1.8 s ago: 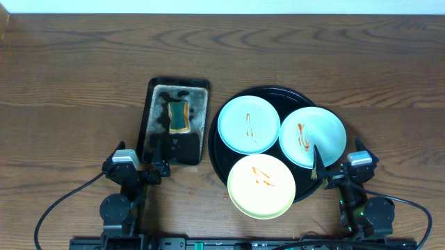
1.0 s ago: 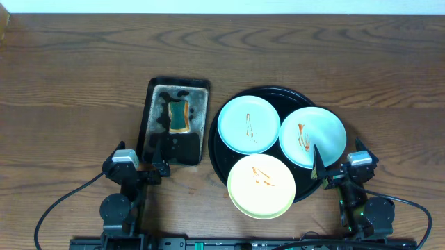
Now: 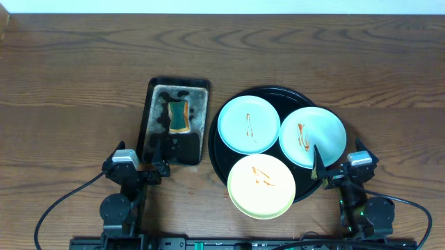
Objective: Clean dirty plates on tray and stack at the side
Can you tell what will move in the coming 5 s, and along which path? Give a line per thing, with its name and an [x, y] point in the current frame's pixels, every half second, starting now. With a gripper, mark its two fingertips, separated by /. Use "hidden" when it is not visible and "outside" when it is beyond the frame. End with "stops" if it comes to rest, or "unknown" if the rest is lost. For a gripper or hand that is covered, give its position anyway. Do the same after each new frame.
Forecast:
robot's left gripper: [124, 144]/[158, 141] [124, 144]/[158, 141] [124, 144]/[158, 141] [125, 146]/[158, 142] [126, 141]/[159, 135] [127, 128]/[160, 121] [127, 128]/[160, 121] [126, 112]/[158, 105] [155, 105]/[179, 102] [168, 117]/[186, 116] [173, 118]/[181, 117]
robot's right gripper: [315, 146]/[353, 139] [315, 146]/[353, 139] [315, 146]/[353, 139] [321, 143]/[359, 141] [322, 133]/[360, 132] [317, 126]/[354, 125] [313, 122]/[349, 119] [308, 120]/[342, 117] stops

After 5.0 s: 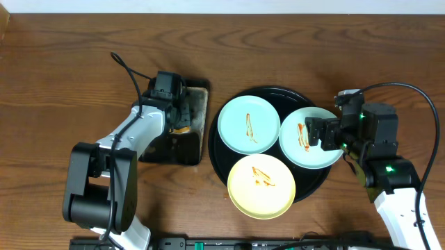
green and orange sponge: [179, 117] [179, 117] [179, 117] [176, 105] [171, 90] [168, 84] [169, 86] [175, 102] [178, 113] [188, 109] [227, 114]
robot's left gripper: [173, 118]/[181, 117] [176, 118]/[178, 117] [176, 118]/[178, 118] [173, 103]/[175, 103] [169, 93]/[171, 93] [163, 85]/[165, 85] [165, 87]/[166, 87] [172, 105]/[174, 105] [175, 115]/[176, 115] [179, 120]/[180, 119] [226, 109]/[227, 109]
robot's right gripper: [306, 119]/[339, 116] [306, 119]/[339, 117] [305, 120]/[328, 117] [290, 97]/[311, 91] [265, 106]/[280, 98] [269, 112]/[280, 107] [270, 111]/[271, 111] [267, 111]/[267, 111] stops

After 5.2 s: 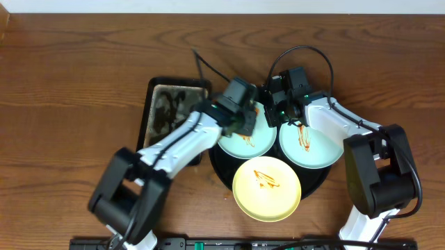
green and orange sponge: [248, 120] [253, 130] [251, 133] [239, 126] [224, 124] [206, 112] [183, 111] [179, 111] [179, 111] [179, 112] [179, 117]
light blue plate: [245, 129] [245, 129] [245, 129] [245, 130] [245, 130] [245, 130] [244, 130] [244, 127] [253, 115] [262, 102] [264, 97]
robot's left gripper: [244, 120]/[245, 120] [253, 132]/[254, 132] [249, 130]/[250, 130] [234, 123]/[235, 123] [218, 125]/[219, 125] [200, 111]/[202, 111] [172, 110]/[173, 110] [172, 110]/[173, 110] [172, 109]/[173, 109] [175, 111]/[176, 111] [174, 117]/[175, 116]
robot's right gripper: [268, 114]/[268, 114] [268, 114]/[268, 114] [268, 114]/[268, 114] [268, 114]/[268, 114] [268, 115]/[268, 115] [268, 115]/[268, 115] [268, 117]/[268, 117] [267, 117]/[267, 117] [280, 105]/[280, 105] [290, 88]/[290, 88] [286, 81]/[286, 81]

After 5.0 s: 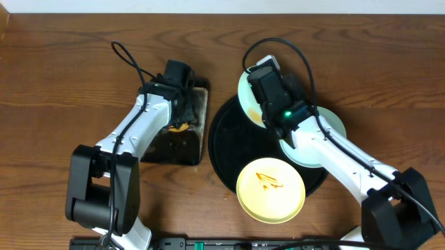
light blue plate: [264, 97] [268, 90] [270, 87] [271, 89] [281, 91] [317, 81] [346, 95] [374, 109] [380, 115] stops
robot's right gripper: [286, 81]/[286, 81] [290, 75]/[290, 75] [293, 74]/[293, 74] [293, 74]/[293, 74] [306, 84]/[306, 84] [363, 87]/[363, 87] [411, 113]/[411, 113] [410, 129]/[410, 129] [381, 120]/[393, 132] [338, 129]/[350, 137] [334, 138]/[346, 143]

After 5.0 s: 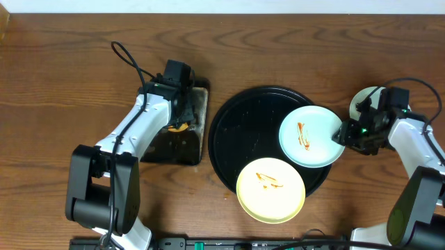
green and orange sponge: [179, 117] [179, 117] [180, 117] [204, 105] [240, 116] [275, 128] [257, 121] [247, 124] [238, 113] [196, 110] [182, 110]
light blue plate: [313, 137] [310, 124] [293, 112] [273, 114] [270, 118] [266, 122] [266, 124] [266, 128] [266, 126] [266, 126] [275, 111]
robot's left gripper: [173, 117]/[175, 116] [173, 117]/[175, 116] [175, 117]/[176, 116] [203, 104]/[205, 104] [250, 106]/[251, 106] [273, 127]/[274, 127] [253, 115]/[254, 114] [241, 124]/[242, 124] [234, 113]/[235, 112] [189, 109]/[191, 109] [170, 110]/[171, 109]
robot's right gripper: [334, 138]/[346, 143] [338, 134]/[338, 134] [321, 119]/[321, 119] [301, 118]/[301, 118] [299, 122]/[299, 122] [296, 125]/[296, 125] [296, 127]/[296, 127] [295, 129]/[295, 129] [296, 128]/[296, 128] [296, 128]/[296, 128] [300, 108]/[300, 108]

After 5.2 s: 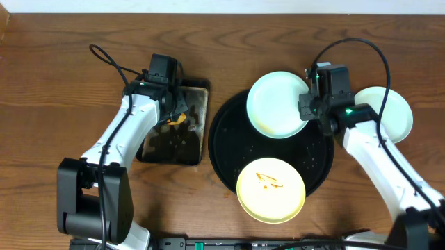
light blue plate: [279, 105] [274, 97] [304, 92] [335, 88] [382, 99] [382, 112] stops
yellow plate: [270, 190] [270, 190] [270, 190] [270, 190] [270, 190] [270, 190] [270, 190] [270, 190] [270, 185] [268, 170] [266, 154]
robot's right gripper: [310, 98]/[310, 98] [300, 81]/[300, 81] [306, 76]/[306, 76] [361, 87]/[361, 87] [415, 113]/[415, 113] [408, 113]/[421, 124] [329, 135]/[345, 143] [299, 173]/[315, 177] [300, 189]/[304, 190] [299, 180]/[299, 180] [298, 142]/[298, 142]

